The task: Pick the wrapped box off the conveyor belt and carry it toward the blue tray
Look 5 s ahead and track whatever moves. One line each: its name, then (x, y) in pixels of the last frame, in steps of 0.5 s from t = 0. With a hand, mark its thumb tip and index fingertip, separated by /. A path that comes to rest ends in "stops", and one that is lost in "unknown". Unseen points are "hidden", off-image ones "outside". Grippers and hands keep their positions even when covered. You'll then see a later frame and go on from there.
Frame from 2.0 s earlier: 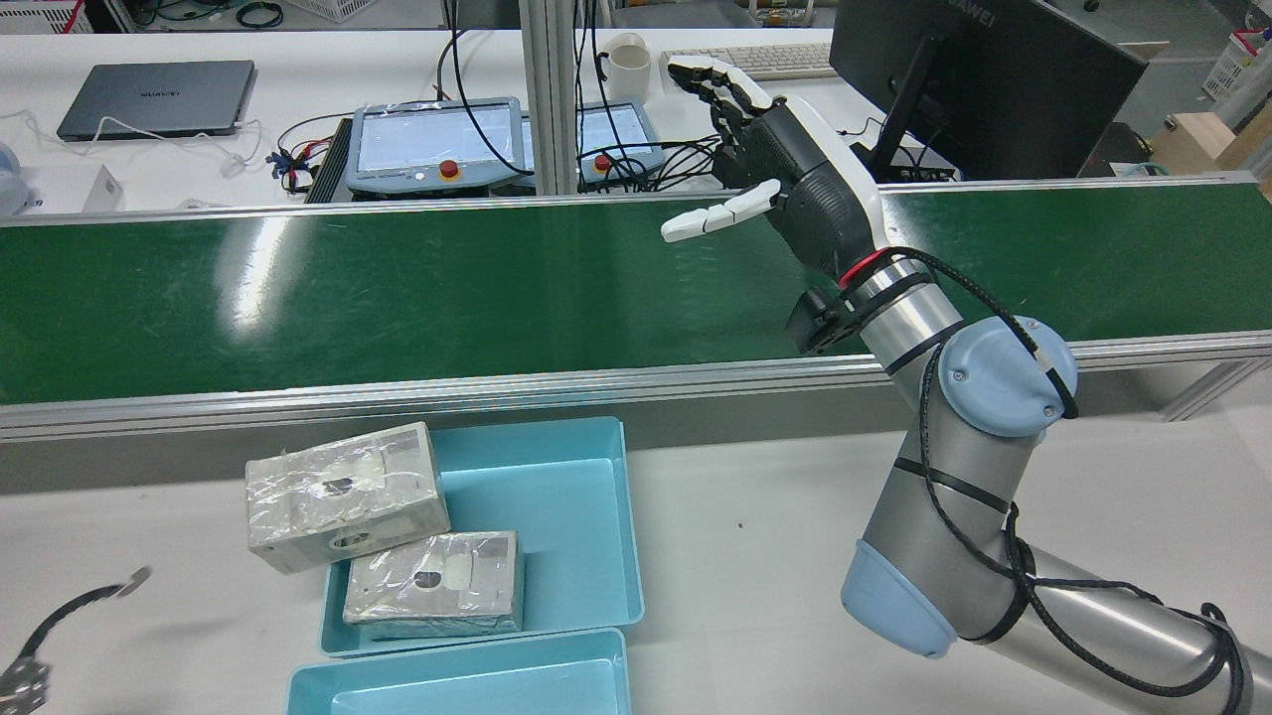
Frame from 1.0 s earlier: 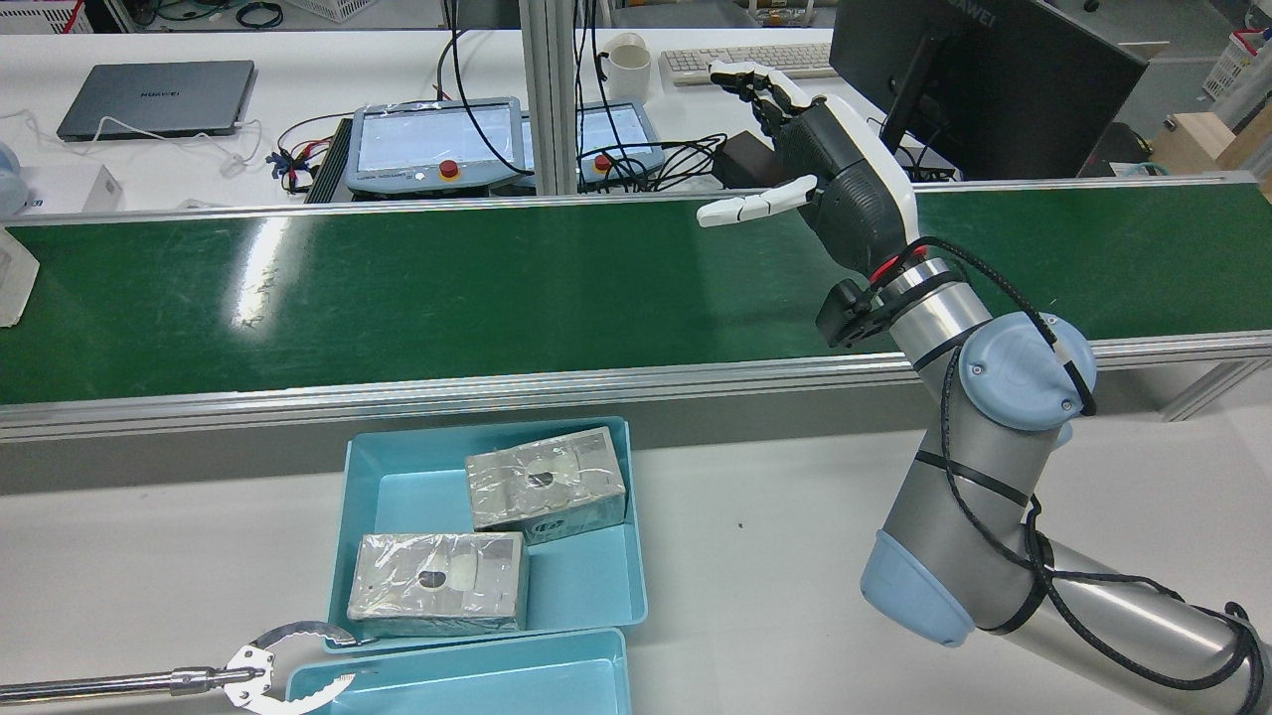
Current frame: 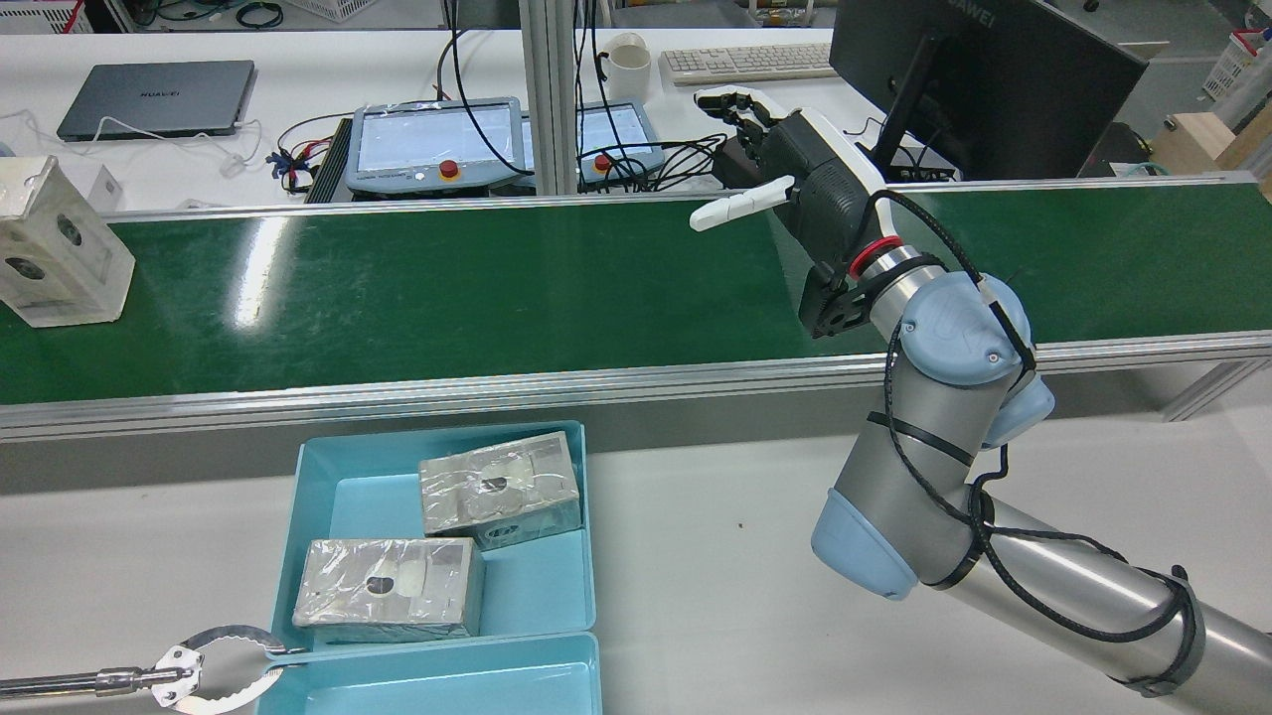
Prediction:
wrapped white box: (48, 242) (89, 240) (137, 238) (185, 236) (236, 234) (286, 232) (333, 229) (382, 227) (430, 225) (477, 223) (524, 220)
five-fingered robot hand: (694, 222)/(698, 99) (690, 228)/(696, 107) (682, 228)/(688, 109) (680, 232)/(686, 109) (684, 232)/(690, 103) (688, 232)/(693, 101) (689, 232)/(692, 106) (690, 239)/(693, 119) (685, 243)/(690, 127) (678, 244)/(684, 129) (672, 245)/(677, 131)

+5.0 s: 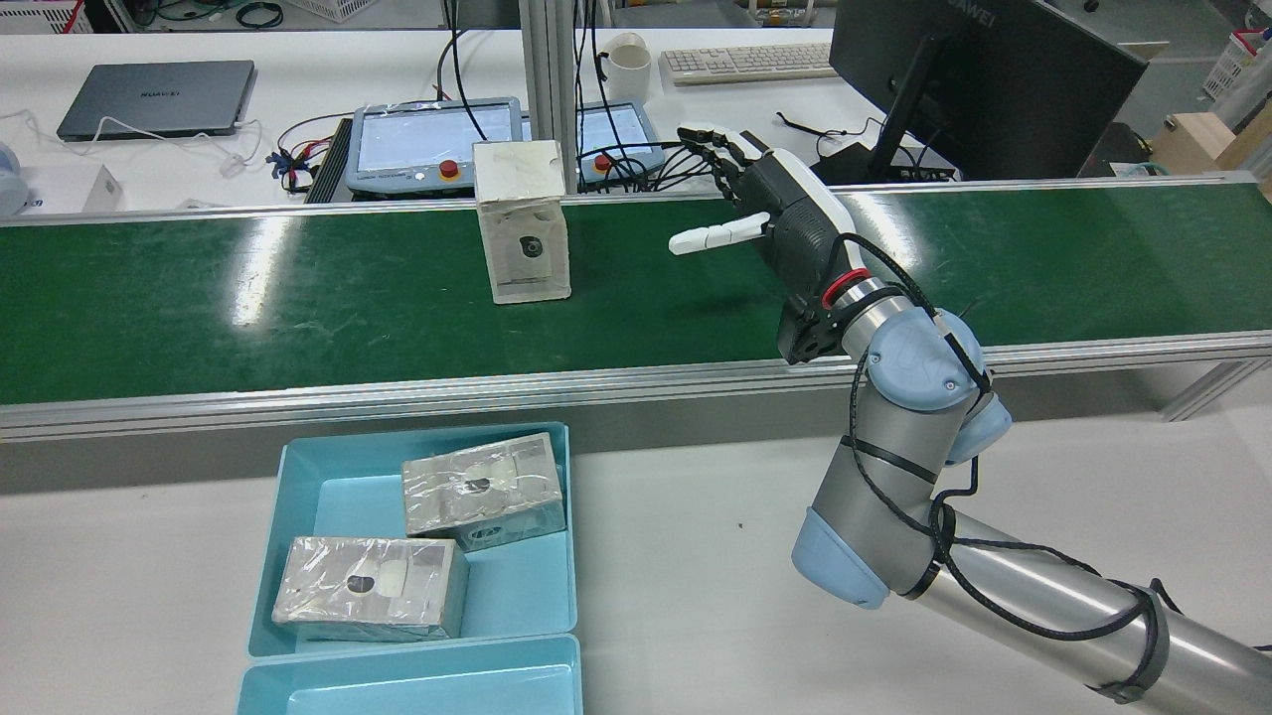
wrapped white box: (523, 220) (573, 219) (620, 218) (665, 216) (679, 214) (646, 212) (582, 267) (516, 354) (497, 418) (499, 483) (520, 572)
five-fingered robot hand: (672, 244)/(678, 131) (665, 251)/(669, 139) (660, 253)/(672, 143) (659, 245)/(688, 144) (652, 236)/(681, 137) (624, 233)/(648, 113) (562, 296)/(581, 158) (495, 394)/(511, 245) (464, 449)/(466, 284) (446, 487)/(413, 296) (435, 479)/(405, 295)

